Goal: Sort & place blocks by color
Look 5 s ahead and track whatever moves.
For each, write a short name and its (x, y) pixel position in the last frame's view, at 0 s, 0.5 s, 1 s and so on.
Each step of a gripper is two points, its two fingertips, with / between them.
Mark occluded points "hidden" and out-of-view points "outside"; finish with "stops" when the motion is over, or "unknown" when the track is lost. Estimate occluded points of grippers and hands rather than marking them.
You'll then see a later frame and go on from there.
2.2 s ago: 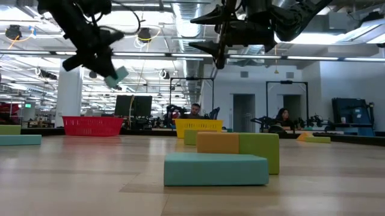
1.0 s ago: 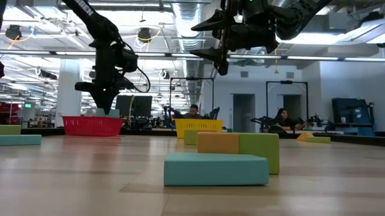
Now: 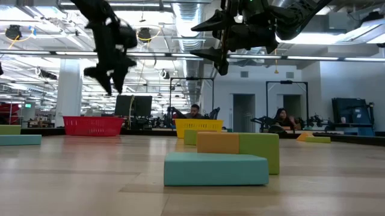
tall green block: (257, 154) (257, 154) (257, 154) (257, 154) (257, 154) (257, 154) (257, 154) (257, 154) (265, 155) (275, 156) (276, 156)
orange rectangular block: (218, 146) (218, 146) (218, 146) (218, 146) (218, 146) (218, 146) (218, 146) (218, 146) (209, 145) (199, 145) (199, 145)
robot's left gripper: (111, 94)/(120, 93) (155, 60)/(159, 53) (174, 31)/(177, 19) (173, 22)/(173, 7) (172, 22)/(171, 7) (181, 83)/(185, 75) (187, 88)/(174, 79) (142, 101)/(119, 96) (145, 100)/(123, 94) (145, 99)/(123, 93) (152, 96)/(133, 88)
robot's right gripper: (191, 28)/(190, 52) (189, 23)/(188, 50) (222, 48)/(226, 68) (294, 49)/(301, 70) outside (310, 68)/(311, 84) (285, 37)/(268, 67) (274, 72)/(252, 96) (271, 126)/(243, 129) (249, 142)/(236, 139) (280, 161)/(259, 152)

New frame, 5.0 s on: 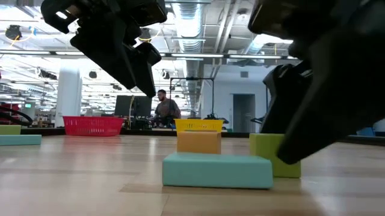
tall green block: (276, 156) (273, 137) (247, 69) (221, 1) hidden hidden hidden hidden hidden hidden hidden
robot's left gripper: (152, 96)/(133, 88) (153, 84)/(135, 71) outside outside outside outside outside outside outside outside outside
robot's right gripper: (280, 161)/(259, 152) (283, 152)/(272, 150) (278, 72)/(273, 76) outside outside outside outside outside outside outside/(115, 9) outside/(117, 13)

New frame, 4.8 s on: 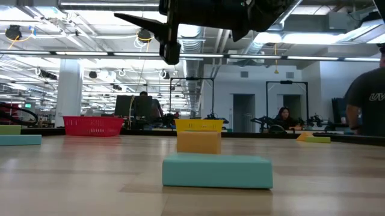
flat teal block: (20, 140) (20, 140) (20, 140) (20, 140) (20, 140) (21, 140) (21, 140) (81, 98) (92, 98) (92, 110) hidden
robot's left gripper: outside outside outside (35, 92)/(38, 80) (37, 121)/(37, 123) (17, 143)/(7, 148) (17, 145)/(13, 147) (85, 96)/(85, 97) (92, 98)/(96, 99) (91, 109)/(96, 110) (91, 110)/(101, 111)
robot's right gripper: outside/(117, 15) outside/(117, 12) outside/(121, 5) outside outside/(160, 4) outside/(163, 5) outside/(162, 8) outside/(172, 8) outside/(174, 11) outside/(176, 11) outside/(178, 7)

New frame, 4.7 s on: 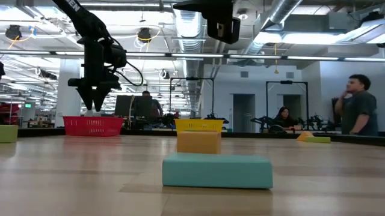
long orange block: hidden hidden hidden hidden hidden hidden (373, 96) (255, 84) (192, 94) (187, 107) (183, 110)
robot's left gripper: (90, 109)/(97, 111) (92, 111)/(102, 109) (123, 90)/(126, 83) (171, 33)/(171, 12) (165, 40)/(166, 20) (163, 42)/(165, 22) (149, 11)/outside (139, 18)/outside (133, 27)/(136, 5) (134, 27)/(141, 6) (133, 29)/(139, 9)
robot's right gripper: outside/(177, 8) outside/(179, 8) (295, 54)/(302, 75) outside outside outside (381, 103)/(372, 107) (188, 43)/(192, 50) (186, 93)/(191, 96) (179, 107)/(187, 108) (178, 104)/(187, 106)

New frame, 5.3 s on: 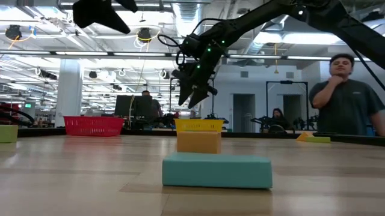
green rectangular block: (7, 134) (7, 134) (7, 134) (7, 134) (7, 134) (11, 133) (22, 47) hidden hidden hidden hidden
robot's left gripper: (129, 32)/(136, 14) (60, 65)/(62, 57) (8, 94)/(8, 98) (14, 116)/(11, 121) (5, 136)/outside (9, 135)/(5, 139) (28, 60)/(24, 51) outside outside outside (3, 6)/outside
robot's right gripper: (179, 104)/(189, 107) (183, 80)/(191, 85) (180, 57)/(186, 67) (178, 47)/(183, 59) (180, 45)/(185, 59) (180, 45)/(186, 59) (198, 43)/(203, 53) (212, 63)/(216, 71) (200, 61)/(205, 70) (201, 63)/(206, 71) (227, 82)/(231, 87)

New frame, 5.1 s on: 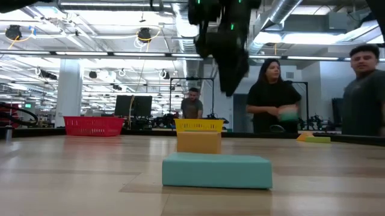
small orange block: hidden hidden hidden (207, 113) (202, 62) (192, 99) (183, 113) hidden hidden hidden hidden
robot's left gripper: (53, 1)/outside (94, 28)/(92, 1) (106, 35)/(104, 12) (106, 35)/(104, 12) (103, 30)/(101, 7) (107, 28)/(107, 5) (107, 29)/(107, 7) (106, 30)/(105, 7) (107, 31)/(107, 10) (110, 33)/(112, 13) (111, 36)/(116, 16)
robot's right gripper: (226, 92)/(231, 96) (206, 106)/(220, 111) (201, 126)/(215, 128) (205, 146)/(215, 145) (201, 62)/(205, 66) (188, 98)/(193, 102) (180, 115)/(185, 117) (191, 106)/(207, 113) (254, 91)/(263, 92) (293, 123)/(307, 119) (297, 130)/(312, 127)

